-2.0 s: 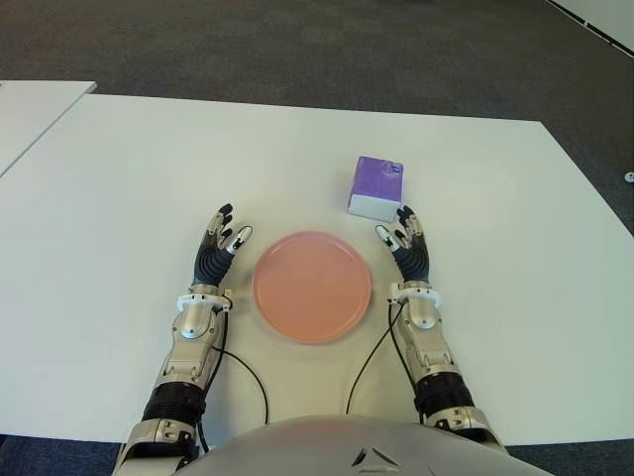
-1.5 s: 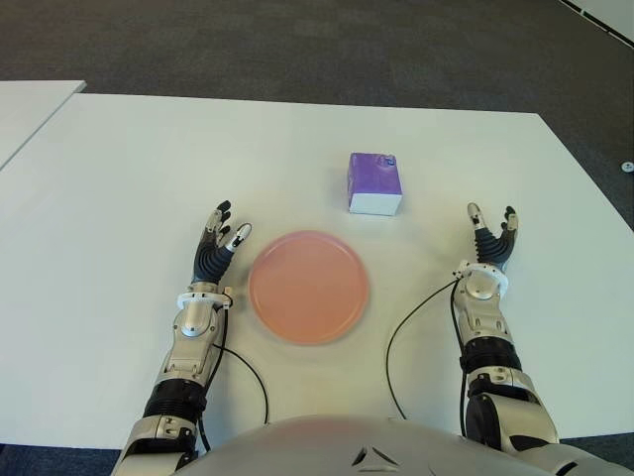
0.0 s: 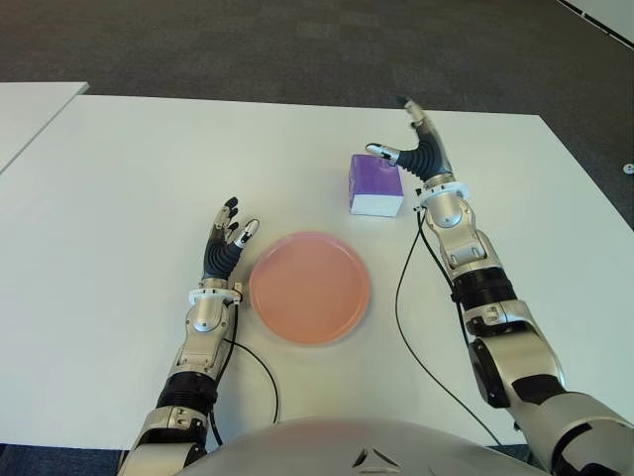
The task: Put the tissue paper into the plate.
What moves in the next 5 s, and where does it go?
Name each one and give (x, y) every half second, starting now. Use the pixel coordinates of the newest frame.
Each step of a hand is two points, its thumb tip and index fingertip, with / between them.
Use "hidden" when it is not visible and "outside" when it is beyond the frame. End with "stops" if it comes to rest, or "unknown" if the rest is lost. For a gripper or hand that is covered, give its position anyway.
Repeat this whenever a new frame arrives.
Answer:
purple tissue pack: (375, 184) (377, 184) (379, 184) (388, 183) (399, 182) (402, 183) (401, 189) (399, 196) (397, 208) (400, 218) (402, 221)
right robot hand: (368, 148)/(406, 102) (348, 185)/(356, 141) (356, 212)/(357, 171) (364, 212)/(366, 171) (374, 209)/(378, 167) (375, 211)/(381, 169) (374, 219)/(379, 175) (373, 232)/(375, 185) (377, 249)/(375, 199) (384, 262)/(377, 210) (386, 266)/(379, 213)

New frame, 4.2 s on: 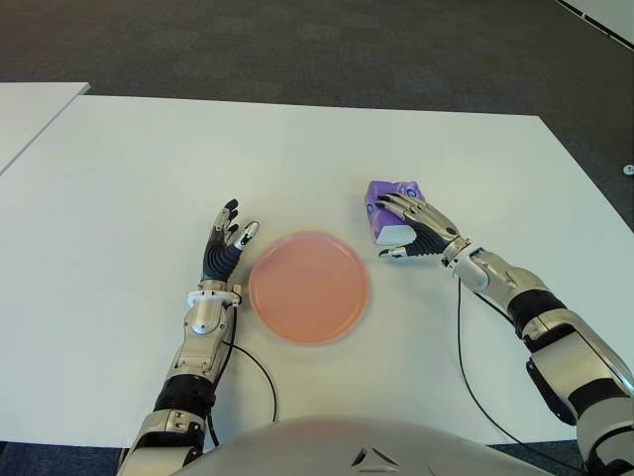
right robot hand: (379, 255)/(375, 203) (386, 267)/(378, 214) (386, 266)/(380, 213) (386, 257)/(382, 202) (389, 221)/(392, 155) (390, 210)/(393, 144) (394, 215)/(393, 154) (399, 234)/(390, 177) (403, 242)/(391, 187) (405, 248)/(390, 195) (403, 252)/(387, 199)

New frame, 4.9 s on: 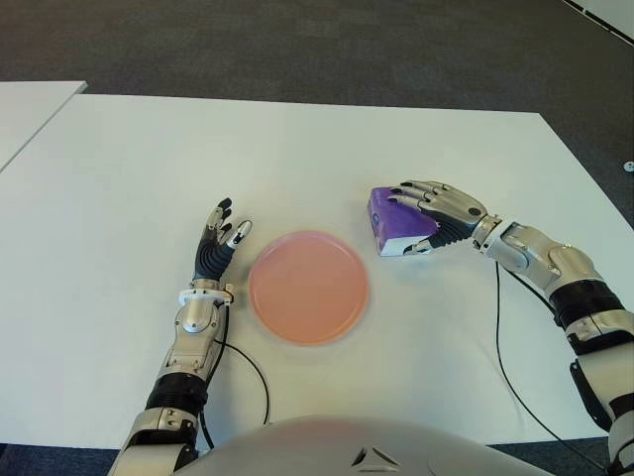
right robot hand: (404, 252)/(388, 199) (397, 251)/(382, 199) (394, 248)/(381, 197) (393, 247)/(380, 196) (390, 249)/(377, 200) (385, 244)/(376, 196) (383, 243)/(376, 194) (382, 245)/(376, 195) (381, 247)/(376, 196) (379, 246)/(375, 196) (374, 242)/(378, 193)

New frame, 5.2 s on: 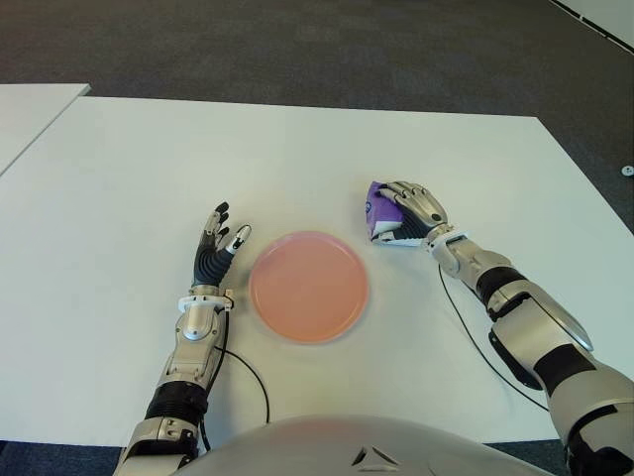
purple tissue pack: (396, 214) (395, 215) (395, 215) (396, 215) (397, 215) (393, 163) (388, 111) (363, 124) (319, 190) (310, 248) (312, 266)
right robot hand: (372, 239)/(379, 191) (369, 237)/(380, 193) (369, 237)/(380, 194) (369, 237)/(381, 194) (371, 237)/(382, 194) (364, 191)/(384, 138) (357, 145)/(385, 82) (335, 168)/(363, 100) (308, 235)/(312, 168) (310, 286)/(299, 226) (311, 302)/(295, 248)

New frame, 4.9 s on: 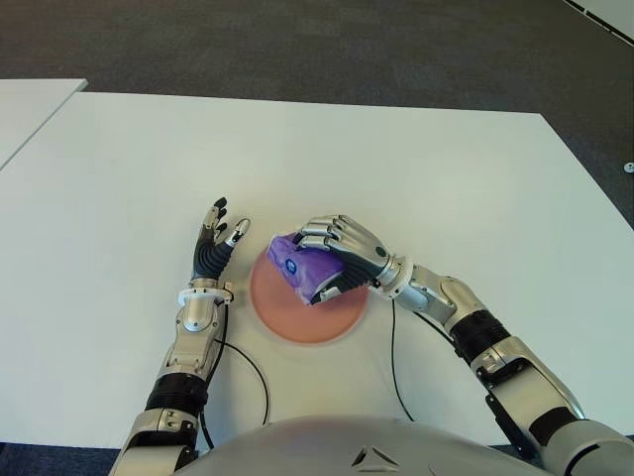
right robot hand: (312, 301)/(295, 247) (309, 305)/(293, 250) (308, 312)/(277, 251) (307, 318)/(269, 250) (307, 320)/(271, 249) (308, 317)/(276, 246) (327, 273)/(297, 196) (377, 194)/(363, 128) (439, 162)/(435, 96) (439, 178)/(444, 135) (428, 188)/(435, 153)

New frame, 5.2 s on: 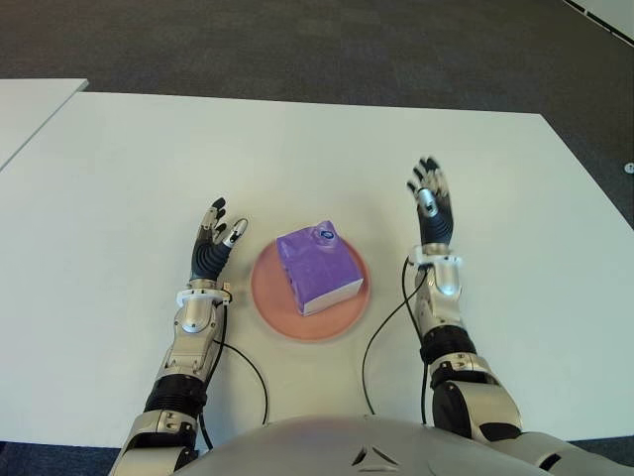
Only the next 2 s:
right robot hand: (423, 192)/(432, 161) (385, 207)/(400, 189) (379, 213)/(397, 192) (377, 222)/(397, 195) (379, 226)/(398, 197)

